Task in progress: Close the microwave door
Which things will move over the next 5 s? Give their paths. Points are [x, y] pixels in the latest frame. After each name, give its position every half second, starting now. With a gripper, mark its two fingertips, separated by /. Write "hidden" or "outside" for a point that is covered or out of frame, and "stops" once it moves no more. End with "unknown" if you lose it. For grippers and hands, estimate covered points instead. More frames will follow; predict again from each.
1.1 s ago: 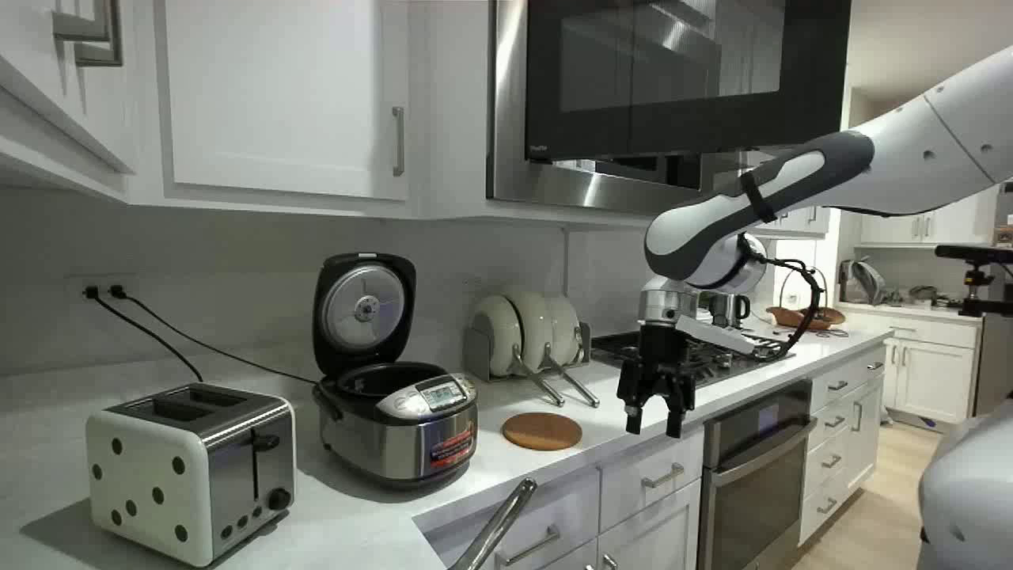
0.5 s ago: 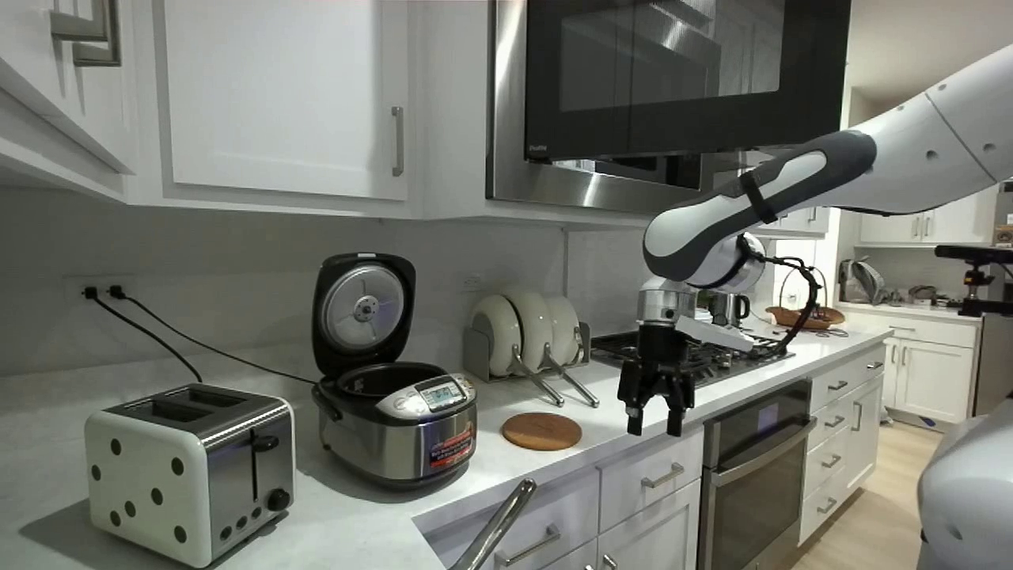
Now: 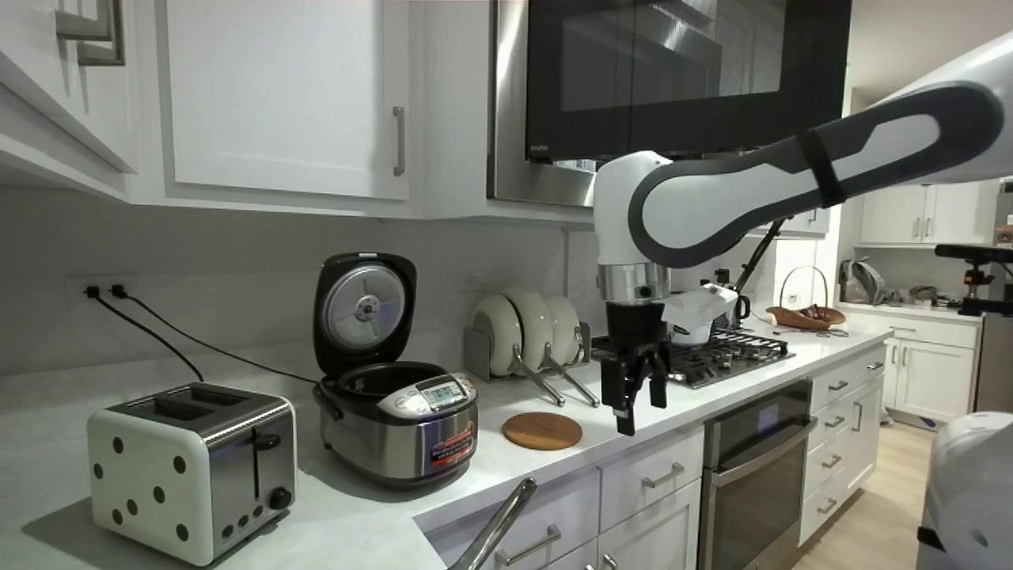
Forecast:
gripper: [654, 407]/[625, 431] [643, 349]/[613, 387] [647, 280]/[611, 319] [664, 216]/[620, 254] [697, 163]/[643, 196] [744, 114]/[679, 142] [752, 111]/[688, 129] [716, 134]/[659, 145] [666, 142]/[613, 152] [666, 124]/[614, 132] [686, 124]/[635, 131]

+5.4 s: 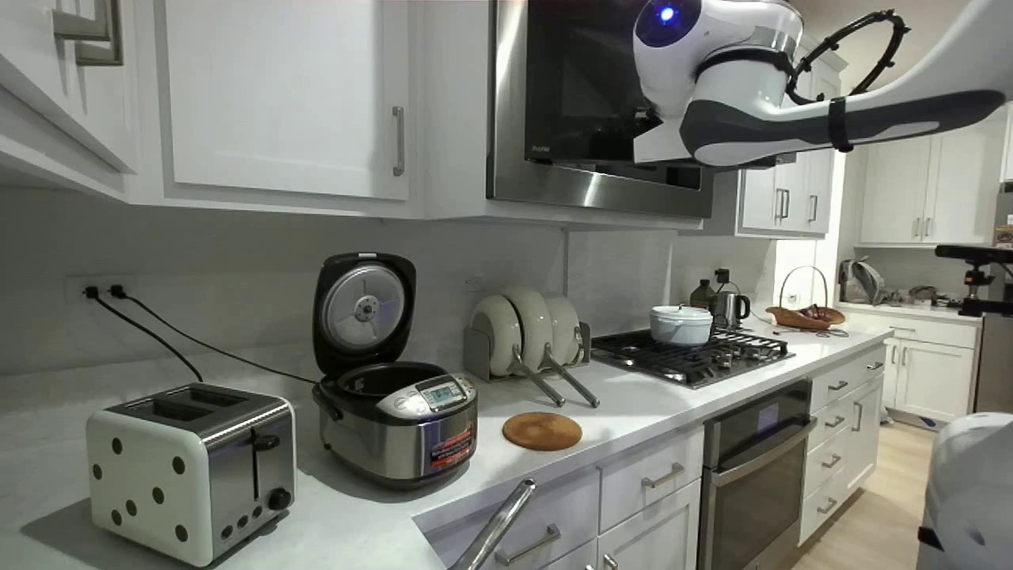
black microwave door: [658, 78] [647, 82] [635, 86] [623, 90] [613, 92] stops
gripper: [702, 130]/[652, 137] [718, 143]/[670, 150] [710, 155]/[665, 161] [687, 166]/[648, 171] [671, 149]/[639, 155] [659, 152]/[634, 158] [652, 156]/[630, 162] [644, 172]/[622, 177] [628, 177]/[607, 185] [606, 167]/[580, 176] [613, 174]/[581, 176]

